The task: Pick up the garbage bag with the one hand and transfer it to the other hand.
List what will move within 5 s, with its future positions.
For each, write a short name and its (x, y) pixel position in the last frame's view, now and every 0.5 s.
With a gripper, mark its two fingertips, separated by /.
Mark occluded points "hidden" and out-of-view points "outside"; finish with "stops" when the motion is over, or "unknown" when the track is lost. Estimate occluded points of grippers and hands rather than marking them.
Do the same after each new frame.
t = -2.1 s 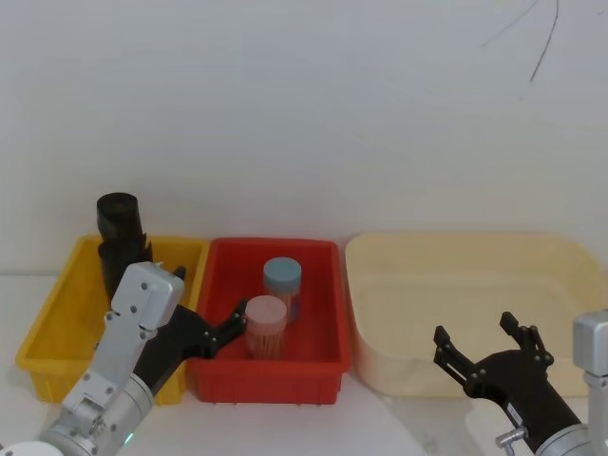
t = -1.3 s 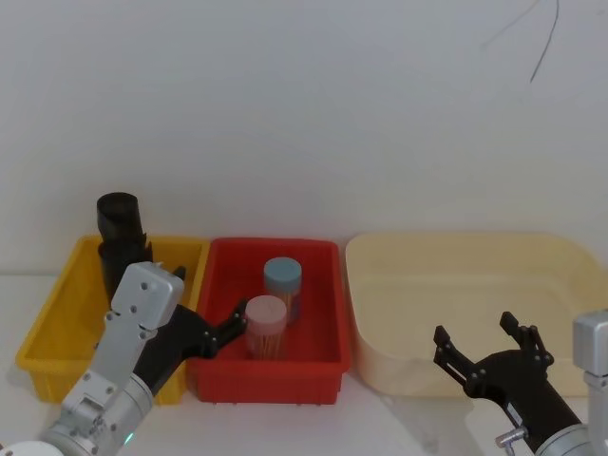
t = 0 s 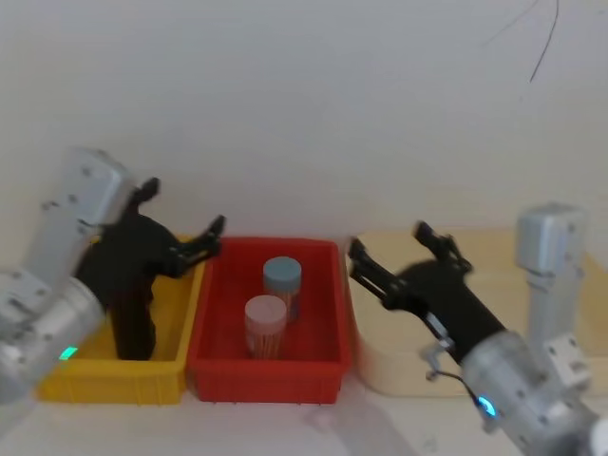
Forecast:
left gripper: (156, 181)/(222, 219) (47, 194)/(108, 241) (44, 208)/(103, 250) (73, 222)/(127, 265) (82, 236)/(133, 279) (86, 246)/(136, 287) (101, 239)/(150, 279) (111, 235)/(160, 273) (120, 232)/(169, 269) stops
right gripper: (354, 240)/(421, 224) (235, 223)/(304, 199) (200, 249)/(266, 221) (196, 271)/(259, 241) (211, 285)/(272, 256) (226, 297)/(285, 270) (229, 306)/(286, 277) (225, 307)/(281, 278) (223, 307)/(278, 278) (226, 304)/(279, 276) (231, 310)/(282, 280)

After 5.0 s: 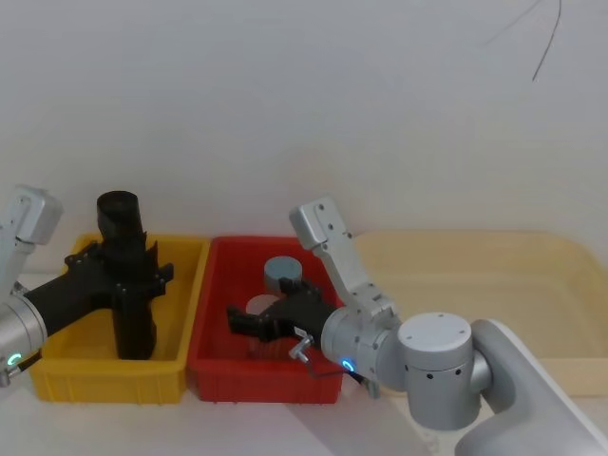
black garbage bag roll: (129, 298) (129, 298) (129, 298) (129, 277) (128, 256) (139, 197) (203, 127) (295, 105) (379, 105) (410, 110) (418, 112)
toothpick jar with pink lid: (266, 328) (266, 328) (266, 328) (265, 311) (264, 294) (279, 242) (355, 173) (459, 169) (512, 221) (483, 313) (483, 313)
left gripper: (122, 231)/(171, 269) (122, 231)/(171, 269) (136, 241)/(164, 264) (135, 220)/(162, 243) (133, 199)/(160, 221) (145, 140)/(171, 162) (211, 70)/(235, 93) (303, 46)/(325, 68) (387, 45)/(409, 66) (420, 48)/(442, 69) (428, 49)/(450, 71)
right gripper: (231, 310)/(282, 280) (235, 321)/(286, 292) (242, 322)/(281, 299) (242, 305)/(281, 281) (241, 288)/(280, 263) (257, 229)/(298, 206) (331, 160)/(377, 140) (433, 153)/(485, 136) (486, 206)/(539, 193) (484, 238)/(554, 222) (467, 204)/(539, 182)

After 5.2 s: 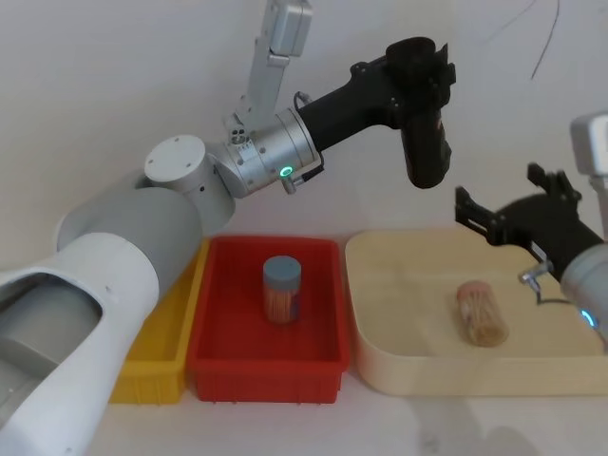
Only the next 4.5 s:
black garbage bag roll: (421, 112) (422, 112) (422, 113) (422, 113) (416, 114) (415, 114) (429, 115) (483, 112) (515, 188) (518, 267)
left gripper: (431, 49)/(453, 71) (432, 50)/(454, 72) (433, 50)/(455, 72) (434, 50)/(456, 72) (434, 50)/(456, 72) (425, 46)/(461, 78) stops
right gripper: (460, 190)/(533, 166) (431, 172)/(502, 148) (403, 155)/(471, 129) (381, 139)/(444, 114) (389, 130)/(434, 115) (387, 129)/(432, 114) (402, 128)/(448, 113) (457, 122)/(504, 109) (503, 118)/(563, 104) (521, 119)/(593, 103)

